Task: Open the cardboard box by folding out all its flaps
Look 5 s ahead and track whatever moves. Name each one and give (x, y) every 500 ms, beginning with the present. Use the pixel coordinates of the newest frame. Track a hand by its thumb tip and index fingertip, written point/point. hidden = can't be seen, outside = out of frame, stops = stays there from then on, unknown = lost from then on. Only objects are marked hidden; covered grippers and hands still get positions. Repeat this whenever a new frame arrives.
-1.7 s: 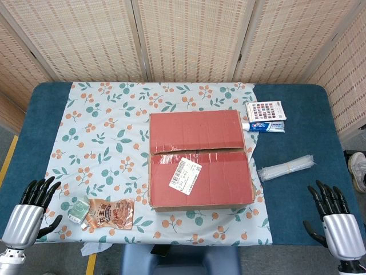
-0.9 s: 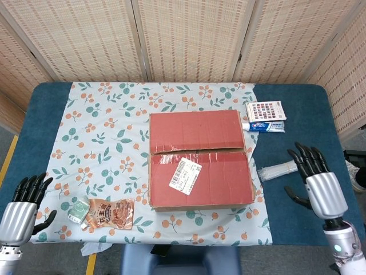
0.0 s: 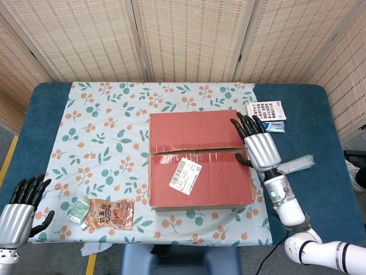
left robot hand: (53, 211)/(51, 180) (48, 209)/(45, 178) (43, 205)/(37, 174) (36, 198)/(28, 167) (35, 198)/(29, 167) (42, 199)/(37, 168) (47, 199)/(42, 169) (46, 199)/(42, 169) (47, 199)/(43, 169) (50, 199)/(47, 169) (54, 200)/(52, 170)
right robot hand: (237, 154)/(231, 119) (229, 142)/(224, 103) (224, 122)/(221, 81) (225, 92)/(225, 54) (226, 113)/(224, 78) (236, 144)/(232, 115) (241, 155)/(234, 131) (236, 161)/(226, 139) (242, 170)/(229, 145) (261, 207)/(244, 173) (281, 256)/(260, 211)

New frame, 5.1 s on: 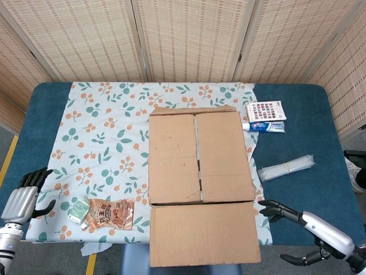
red and brown cardboard box: (200, 163) (200, 163) (200, 163) (200, 163) (200, 163) (204, 162) (207, 162) (208, 162) (208, 162) (211, 162) (213, 162)
left robot hand: (54, 201)/(53, 170) (53, 199)/(50, 168) (51, 198)/(47, 167) (49, 198)/(45, 167) (46, 198)/(41, 167) (45, 198)/(40, 167) (45, 198)/(40, 167) (46, 198)/(40, 167) (46, 198)/(40, 167) (46, 198)/(41, 167) (48, 199)/(44, 167)
right robot hand: (281, 256)/(260, 211) (256, 206)/(253, 181) (218, 169)/(221, 154) (193, 157)/(195, 144) (183, 157)/(186, 149) (186, 156)/(190, 150) (193, 156)/(200, 152) (196, 155)/(206, 153) (195, 155)/(205, 153) (201, 155)/(209, 151) (215, 150)/(216, 147)

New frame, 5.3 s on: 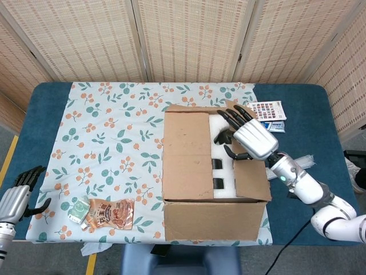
left robot hand: (50, 199)/(46, 168) (55, 199)/(54, 168) (60, 199)/(59, 169) (74, 189)/(77, 164) (107, 169)/(125, 166) (160, 163)/(172, 166) (196, 156)/(206, 158) (209, 155)/(216, 158) (210, 155)/(213, 159) (207, 153)/(210, 156) (203, 144)/(206, 146)
right robot hand: (225, 146)/(220, 143) (258, 147)/(264, 142) (302, 161)/(306, 157) (325, 177)/(322, 158) (340, 184)/(338, 164) outside outside outside outside outside outside

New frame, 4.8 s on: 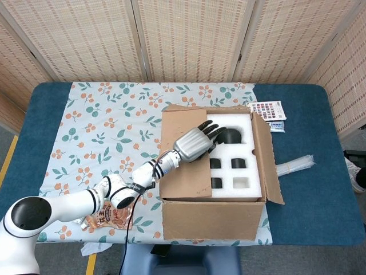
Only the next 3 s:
left robot hand: (205, 150)/(208, 153) (198, 135)/(202, 136) (179, 121)/(184, 119) (157, 112)/(163, 107) (119, 103)/(125, 94) (74, 128)/(80, 106) (40, 181)/(38, 152)

